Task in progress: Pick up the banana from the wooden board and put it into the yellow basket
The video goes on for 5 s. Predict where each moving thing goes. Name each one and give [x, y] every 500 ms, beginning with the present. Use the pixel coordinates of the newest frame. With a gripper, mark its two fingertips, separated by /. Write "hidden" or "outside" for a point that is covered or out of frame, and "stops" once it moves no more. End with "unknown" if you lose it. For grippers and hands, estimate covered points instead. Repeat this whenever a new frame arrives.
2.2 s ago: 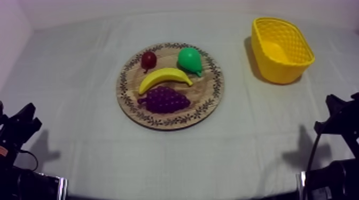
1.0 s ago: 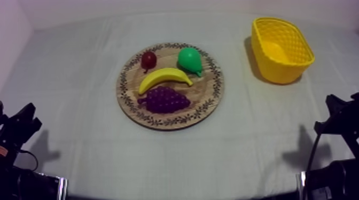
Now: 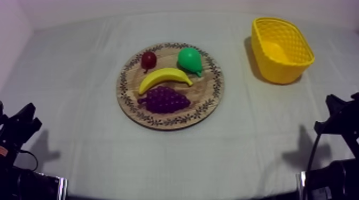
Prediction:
right gripper: [328, 97]/[332, 95] [328, 97]/[332, 95] [335, 72]/[338, 69] [342, 47]/[345, 44] [325, 8]/[327, 7] outside outside outside outside outside [183, 18]/[183, 12]

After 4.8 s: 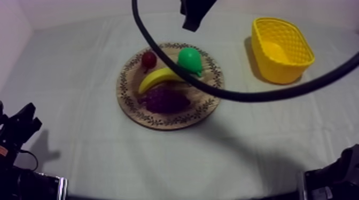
yellow banana: [165, 78] [165, 78] [165, 78] [165, 78] [165, 78] [164, 76] [163, 71] [167, 59] [194, 20] [249, 2] [286, 4]
right gripper: [183, 15]/[184, 11] [184, 24]/[181, 15] [179, 42]/[175, 31] [168, 67]/[168, 52] [165, 82]/[166, 65] [164, 86]/[164, 67] [164, 82]/[164, 66] [169, 71]/[170, 57] [196, 32]/[200, 18] [220, 7]/[232, 0] outside

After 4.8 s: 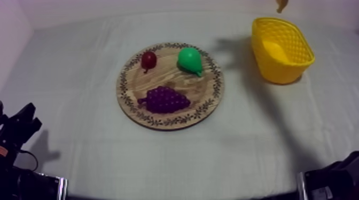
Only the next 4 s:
yellow banana: [279, 0] [295, 9] [288, 27] [282, 45] [278, 52] [277, 53] stops
right gripper: outside [289, 9]/[302, 6] [288, 22]/[302, 19] [286, 35]/[302, 33] [298, 24]/[314, 23] [317, 15]/[328, 15] [333, 34]/[336, 31] [332, 62]/[334, 59] [326, 93]/[330, 90]

